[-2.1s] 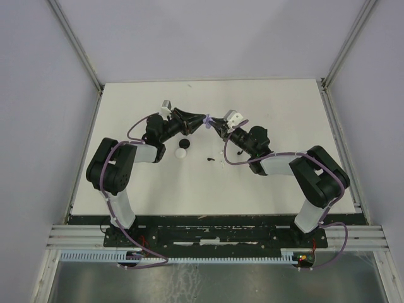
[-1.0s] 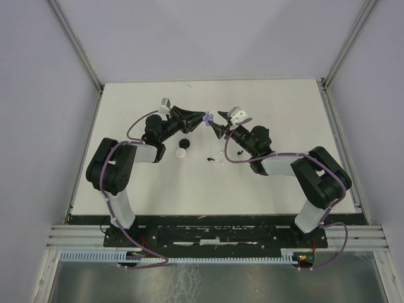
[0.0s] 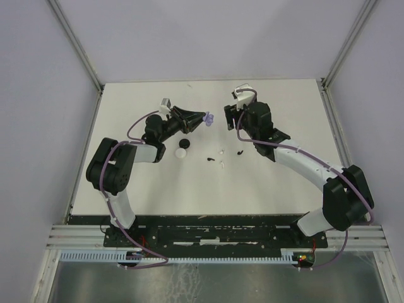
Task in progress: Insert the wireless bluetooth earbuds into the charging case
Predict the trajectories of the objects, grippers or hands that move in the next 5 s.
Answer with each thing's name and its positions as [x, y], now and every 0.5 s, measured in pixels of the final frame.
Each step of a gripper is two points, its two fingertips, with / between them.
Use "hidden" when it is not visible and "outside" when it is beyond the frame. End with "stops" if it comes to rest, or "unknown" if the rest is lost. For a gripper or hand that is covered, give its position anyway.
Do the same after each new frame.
purple charging case: [209, 119] [209, 118] [209, 118] [209, 116] [212, 115] [212, 114] [213, 114] [215, 117] stops
robot's left gripper: [205, 116]/[205, 114] [206, 116]/[205, 113] [206, 116]/[206, 114] [205, 116]/[205, 113] [209, 114]/[209, 111] [209, 113]/[208, 110] [209, 115]/[209, 112] [210, 119]/[210, 116] [210, 118]/[210, 115] [213, 113]/[214, 110] [213, 116]/[214, 113]
robot's right gripper: [226, 114]/[242, 107] [220, 123]/[235, 115] [214, 123]/[227, 115] [210, 124]/[223, 116] [208, 129]/[222, 121] [208, 123]/[223, 117] [211, 120]/[228, 115] [225, 118]/[242, 114] [236, 116]/[255, 113] [239, 127]/[258, 123] [239, 131]/[258, 127]

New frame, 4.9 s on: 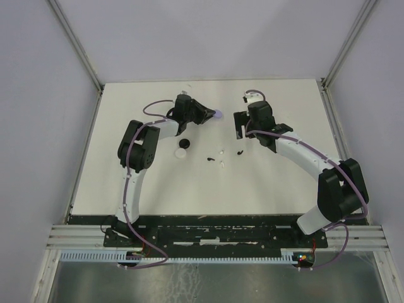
robot's left gripper: [213, 115]/[215, 113] [208, 119]/[213, 112] [186, 132]/[192, 123] [171, 139]/[179, 131] [162, 141]/[170, 132] [151, 139]/[157, 130] [147, 139]/[153, 130] stops
robot's right gripper: [239, 130]/[258, 126] [237, 132]/[256, 128] [229, 137]/[246, 132] [198, 140]/[212, 133] [186, 146]/[199, 139] [175, 155]/[189, 147] [174, 158]/[189, 150] [170, 165]/[184, 157] [172, 164]/[185, 154] [171, 161]/[183, 149] [173, 159]/[183, 149]

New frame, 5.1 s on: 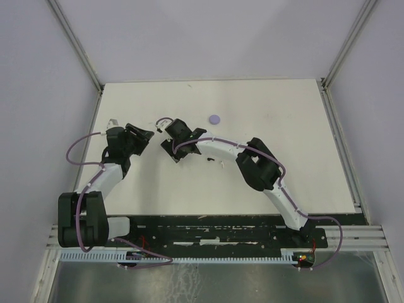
white charging case: hidden hidden hidden hidden hidden hidden hidden [193, 133] [194, 132] [196, 131] [200, 128]
robot's left gripper: [147, 141]/[152, 133] [156, 139]/[160, 131] [177, 138]/[180, 132] [187, 131]/[189, 126] [188, 131]/[190, 127] [188, 133]/[189, 130] [188, 133]/[189, 131] [189, 131]/[190, 129] [191, 129]/[192, 127] [195, 127]/[195, 125] [198, 125]/[199, 123]
robot's right gripper: [174, 158]/[183, 150] [183, 155]/[191, 149] [190, 133]/[199, 128] [188, 137]/[197, 133] [188, 137]/[197, 132] [188, 137]/[197, 132] [187, 136]/[201, 129] [205, 118]/[222, 112] [202, 127]/[219, 122] [201, 131]/[218, 126] [208, 134]/[226, 129]

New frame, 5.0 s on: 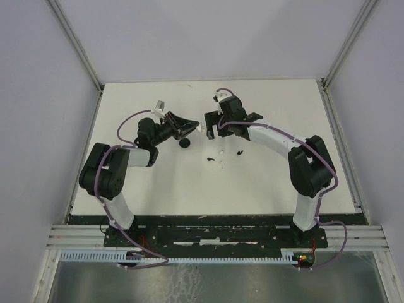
white earbud: [222, 164] [222, 164] [222, 164] [222, 164] [222, 164] [222, 164] [222, 164] [222, 162] [221, 147] [218, 124] [212, 125]
robot's left gripper: [198, 125]/[199, 123] [195, 124]/[195, 122] [194, 124]/[194, 122] [192, 125]/[192, 123] [192, 125]/[192, 123] [192, 125]/[191, 123] [192, 125]/[191, 123] [191, 126]/[190, 124] [191, 126]/[191, 124] [203, 131]/[203, 128] [204, 130]/[203, 127]
robot's right gripper: [208, 134]/[226, 130] [222, 146]/[237, 141] [218, 158]/[227, 154] [219, 162]/[227, 158] [219, 164]/[225, 161] [219, 164]/[225, 162] [218, 163]/[223, 161] [221, 163]/[223, 162] [223, 139]/[225, 138] [218, 124]/[220, 123] [209, 124]/[210, 122]

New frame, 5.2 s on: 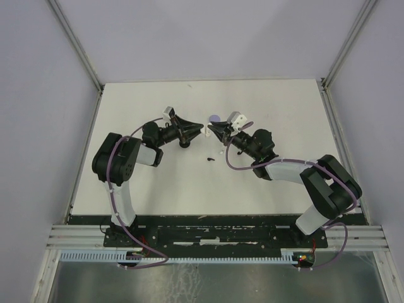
white charging case: [206, 131] [206, 130] [205, 129] [205, 127] [205, 126] [202, 125] [197, 125] [195, 125] stops
white earbud: [210, 125] [208, 126] [208, 127] [207, 128] [207, 127] [205, 127] [199, 127] [197, 126] stops
robot's left gripper: [204, 128]/[203, 126] [204, 127]/[203, 124] [204, 127]/[203, 124] [204, 126]/[203, 123] [204, 123]/[203, 120] [198, 121]/[197, 119] [194, 122]/[193, 120] [193, 123]/[192, 120] [191, 123]/[190, 120] stops
robot's right gripper: [208, 125]/[210, 123] [208, 128]/[209, 126] [207, 129]/[209, 127] [207, 129]/[208, 127] [207, 132]/[215, 123] [226, 118]/[239, 113] [228, 153]/[238, 146] [227, 158]/[237, 150] [222, 155]/[232, 148] [220, 151]/[230, 144] [220, 149]/[228, 144]

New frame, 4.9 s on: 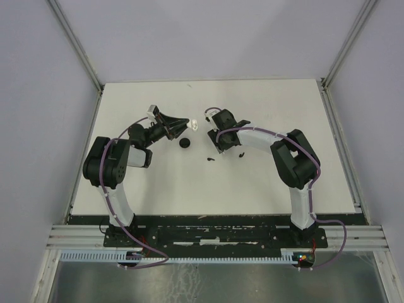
white charging case: [193, 125] [193, 125] [193, 125] [194, 126] [203, 132] [210, 132] [213, 130] [214, 129] stops
white earbud: [195, 127] [195, 127] [195, 127] [197, 128] [205, 133] [212, 134] [215, 132] [216, 131] stops
white earbud: [222, 152] [222, 152] [223, 152] hidden [223, 121] [220, 119] [218, 120] [216, 123] stops
robot's left gripper: [190, 123]/[189, 120] [190, 123]/[189, 120] [190, 123]/[189, 120] [191, 123]/[190, 120] [202, 130]/[201, 127] [207, 129]/[207, 127] [212, 127]/[211, 124] [214, 126]/[213, 123] stops
robot's right gripper: [220, 149]/[229, 144] [219, 150]/[225, 147] [221, 149]/[223, 148] [225, 141]/[226, 141] [224, 121]/[226, 120] [220, 115]/[222, 114] [218, 117]/[220, 116] [216, 119]/[218, 117] [216, 120]/[217, 119] [216, 121]/[218, 120] [214, 122]/[221, 117]

